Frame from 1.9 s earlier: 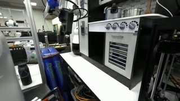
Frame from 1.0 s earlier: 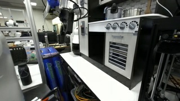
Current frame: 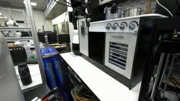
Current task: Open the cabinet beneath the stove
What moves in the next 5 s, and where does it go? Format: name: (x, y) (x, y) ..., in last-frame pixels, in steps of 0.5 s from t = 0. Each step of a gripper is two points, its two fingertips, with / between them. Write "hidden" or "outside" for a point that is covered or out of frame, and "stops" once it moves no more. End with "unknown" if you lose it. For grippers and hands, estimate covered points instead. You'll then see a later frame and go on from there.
gripper: (88, 27)/(77, 30) (96, 26)/(81, 30) (95, 26)/(81, 29) (105, 22)/(90, 28) (107, 29)/(95, 34) (110, 30)/(100, 36) (109, 30)/(100, 36) (112, 29)/(103, 36) (115, 32)/(109, 39) (114, 32)/(110, 40) (115, 31)/(111, 40)

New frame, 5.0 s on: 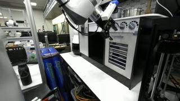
gray oven door with window: (119, 53) (119, 53) (119, 53) (119, 53) (118, 53) (117, 54) (116, 54) (115, 55) (114, 55) (113, 56) (113, 57)
gripper: (115, 31)/(111, 40) (117, 34)/(113, 43) (118, 36)/(113, 44) (115, 37)/(110, 45) (113, 37)/(107, 45) (111, 37)/(104, 44) (111, 37)/(103, 44) (110, 37)/(102, 44) (110, 38)/(101, 45) (111, 38)/(101, 45) (112, 38)/(102, 46)

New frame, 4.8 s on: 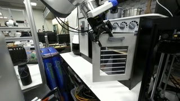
gripper: (111, 38)/(101, 46) (114, 38)/(103, 46) (114, 38)/(104, 46) (111, 38)/(100, 45) (111, 38)/(100, 44) (112, 35)/(106, 40) outside/(113, 2) (105, 2)/(103, 4) (99, 11)/(95, 13) (93, 23)/(89, 25) (88, 32)/(85, 34)

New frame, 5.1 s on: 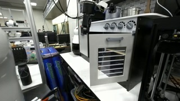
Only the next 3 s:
gray oven door with window: (110, 58) (110, 58) (111, 58) (111, 59) (112, 61) (114, 62) (114, 62)
gripper: (88, 33)/(86, 35) (92, 36)/(91, 39) (94, 38)/(94, 40) (96, 37)/(97, 38) (95, 38)/(95, 38) (96, 39)/(94, 39) (96, 33)/(90, 36)

